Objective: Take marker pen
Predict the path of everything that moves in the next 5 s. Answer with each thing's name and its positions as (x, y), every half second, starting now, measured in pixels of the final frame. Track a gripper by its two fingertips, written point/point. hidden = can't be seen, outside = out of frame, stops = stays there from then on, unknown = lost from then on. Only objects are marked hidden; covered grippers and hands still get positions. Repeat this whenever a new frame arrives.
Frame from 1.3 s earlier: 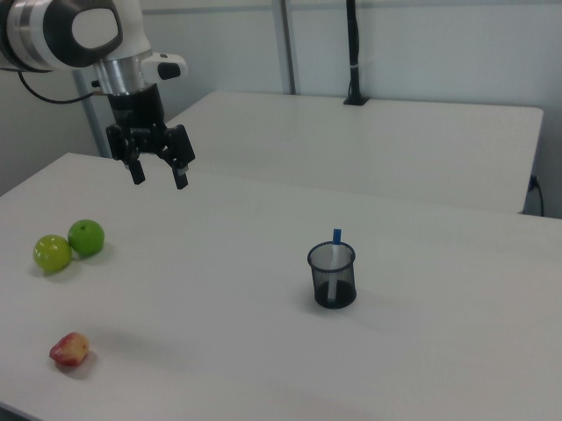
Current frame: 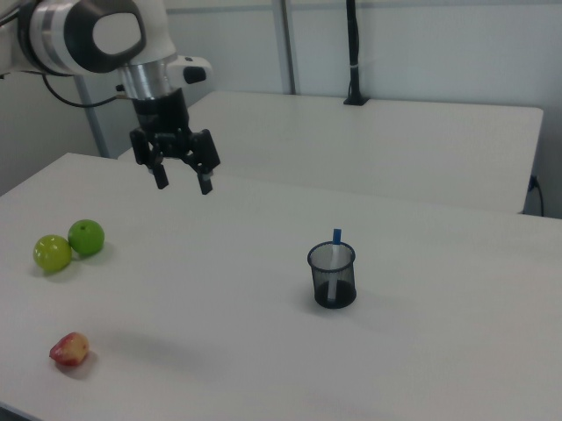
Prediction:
blue and white marker pen: (335, 266) (335, 266) (335, 266) (335, 266) (335, 266) (335, 266) (335, 266) (335, 266) (335, 266) (332, 245) (327, 213)
gripper: (206, 191)/(166, 187) (270, 194)/(230, 189) (314, 200)/(275, 195) (338, 209)/(300, 205) (350, 225)/(313, 221) (353, 235)/(328, 232) (349, 238)/(335, 236) (347, 239)/(337, 238) (346, 239)/(338, 238) (346, 228)/(339, 227) (342, 181)/(334, 181)

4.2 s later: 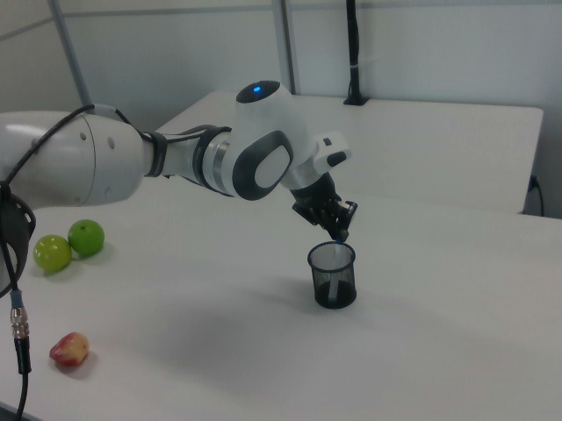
blue and white marker pen: (335, 266) (330, 234) (325, 202) (287, 202) (229, 223) (203, 245) (188, 269) (183, 283) (186, 290) (215, 299) (244, 308)
gripper: (346, 238)/(338, 237) (346, 215)/(339, 214) (339, 164)/(331, 163) (301, 169)/(293, 168) (241, 193)/(234, 192) (200, 220)/(192, 219) (194, 247)/(187, 246) (198, 258)/(191, 257) (200, 258)/(190, 256) (211, 254)/(179, 248) (211, 237)/(178, 232)

